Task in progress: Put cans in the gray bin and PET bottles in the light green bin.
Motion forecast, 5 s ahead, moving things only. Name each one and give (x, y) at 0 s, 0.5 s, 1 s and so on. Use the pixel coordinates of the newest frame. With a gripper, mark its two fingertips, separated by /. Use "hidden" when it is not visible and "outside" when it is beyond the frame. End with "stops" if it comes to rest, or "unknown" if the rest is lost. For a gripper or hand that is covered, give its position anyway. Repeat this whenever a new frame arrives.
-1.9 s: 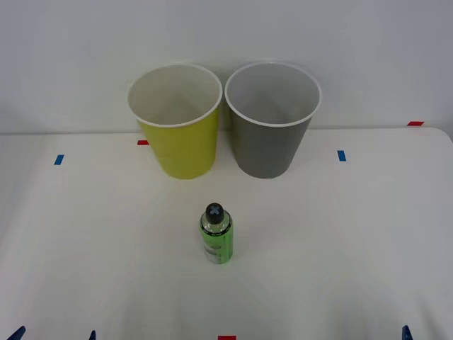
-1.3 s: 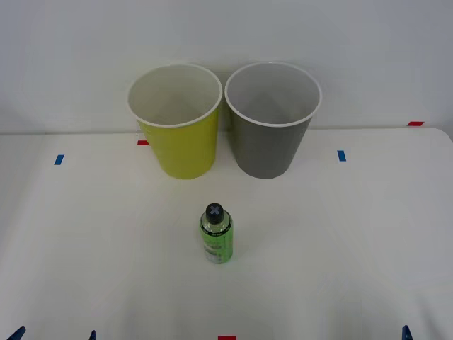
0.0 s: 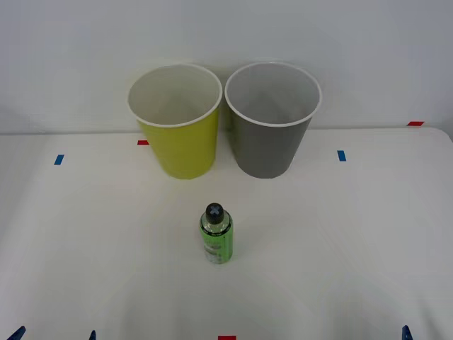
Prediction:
green PET bottle with black cap: (217, 234) (217, 234) (217, 234) (217, 234) (217, 234) (217, 234) (217, 234) (217, 234) (217, 234) (222, 232) (223, 224)
robot's left gripper: (91, 334)/(26, 330) (91, 334)/(26, 330) (93, 337)/(29, 332) (109, 321)/(52, 303) (159, 295)/(114, 265) (202, 280)/(162, 247) (227, 259)/(189, 227) (247, 241)/(208, 212) (250, 230)/(219, 206) (238, 221)/(230, 216) (237, 214)/(229, 209)

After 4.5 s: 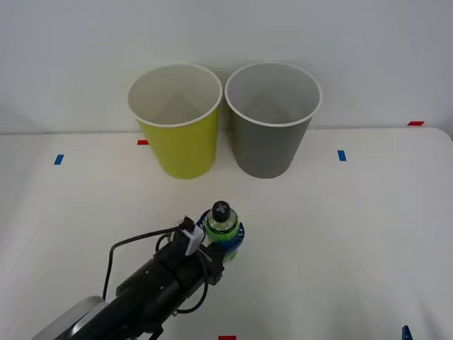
green PET bottle with black cap: (222, 232) (223, 224) (189, 202) (152, 178) (124, 141) (115, 91) (129, 54) (148, 33) (167, 18) (172, 21) (171, 24)
robot's left gripper: (238, 221)/(230, 215) (237, 216)/(230, 210) (220, 199)/(213, 194) (173, 173)/(164, 169) (139, 127)/(129, 124) (128, 80)/(116, 77) (143, 43)/(131, 40) (162, 21)/(151, 18) (181, 7)/(171, 5) (186, 11)/(176, 9) (185, 10)/(175, 8)

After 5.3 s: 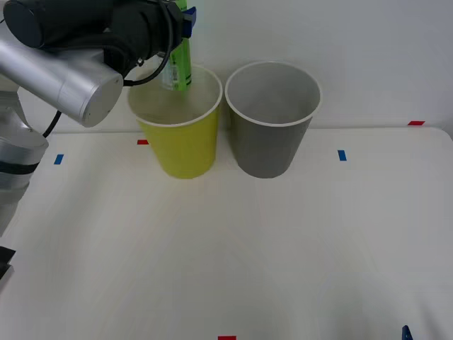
green PET bottle with black cap: (171, 28) (170, 120) (173, 122) (169, 126) (174, 128) (176, 123) stops
robot's left gripper: (190, 12)/(163, 6) (199, 16)/(148, 5) (165, 5)/outside (130, 93)/(71, 78) (125, 155)/(70, 148) (125, 161)/(69, 154) (118, 211)/(63, 204) (130, 268)/(79, 257) (133, 310)/(81, 292) (122, 332)/(67, 314) outside/(43, 338)

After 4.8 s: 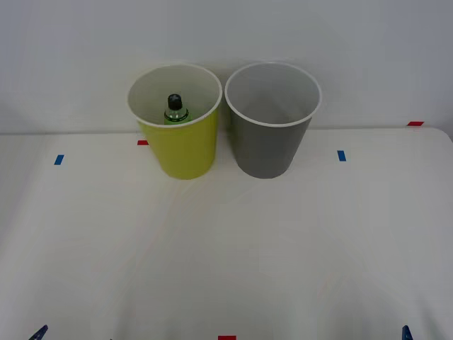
robot's left gripper: outside/(50, 327) outside stops

